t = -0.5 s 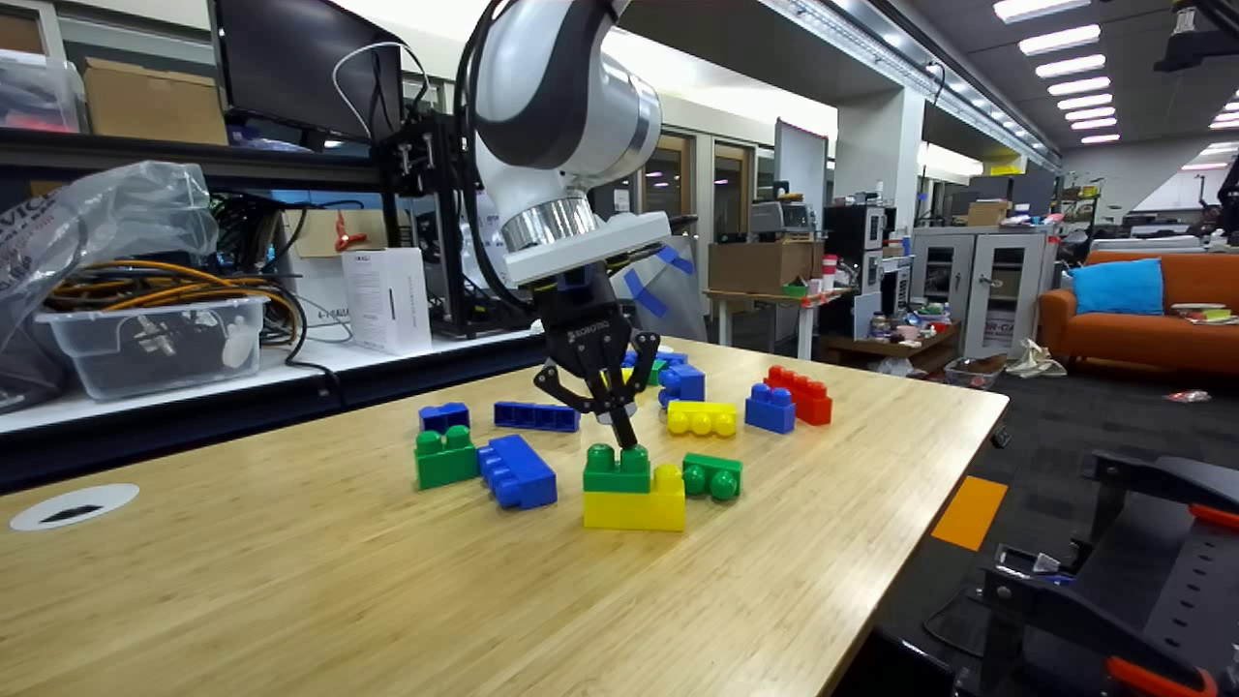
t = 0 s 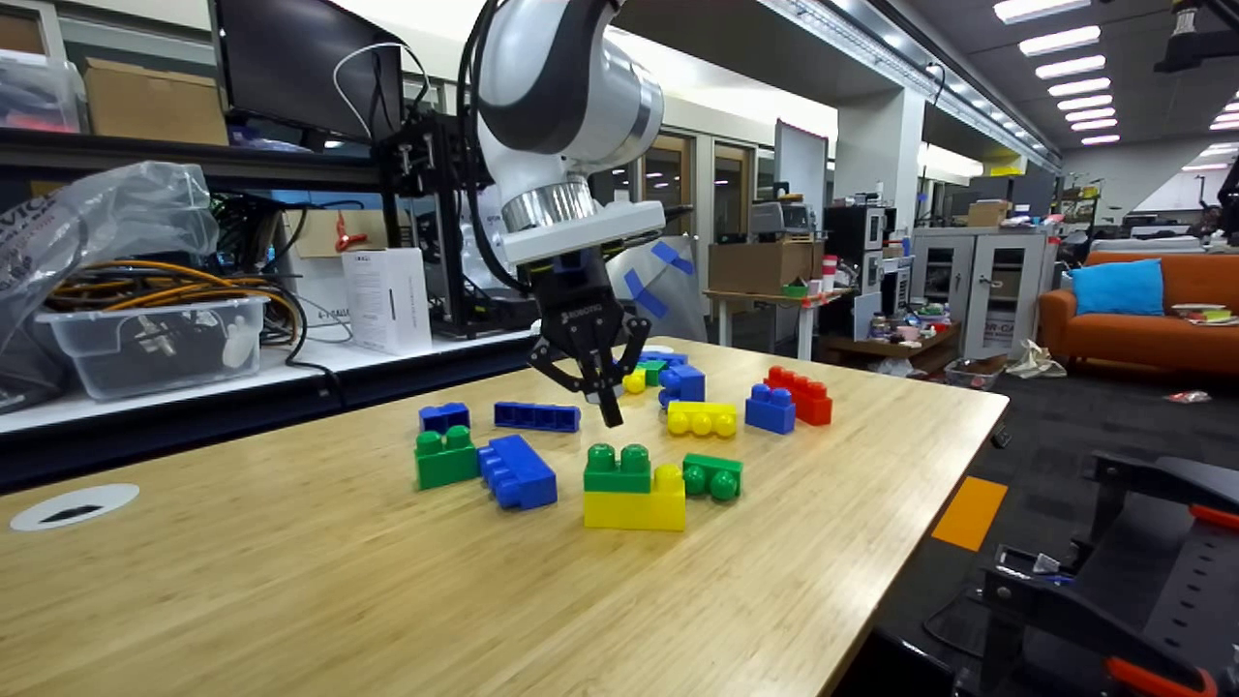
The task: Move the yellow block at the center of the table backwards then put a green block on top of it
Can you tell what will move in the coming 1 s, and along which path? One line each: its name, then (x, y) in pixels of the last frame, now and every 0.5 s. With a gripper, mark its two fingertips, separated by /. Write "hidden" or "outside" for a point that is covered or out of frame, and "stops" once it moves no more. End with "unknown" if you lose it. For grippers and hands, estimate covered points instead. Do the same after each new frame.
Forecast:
gripper: (615, 425)/(614, 425) (613, 363)/(593, 368) (651, 344)/(602, 354)

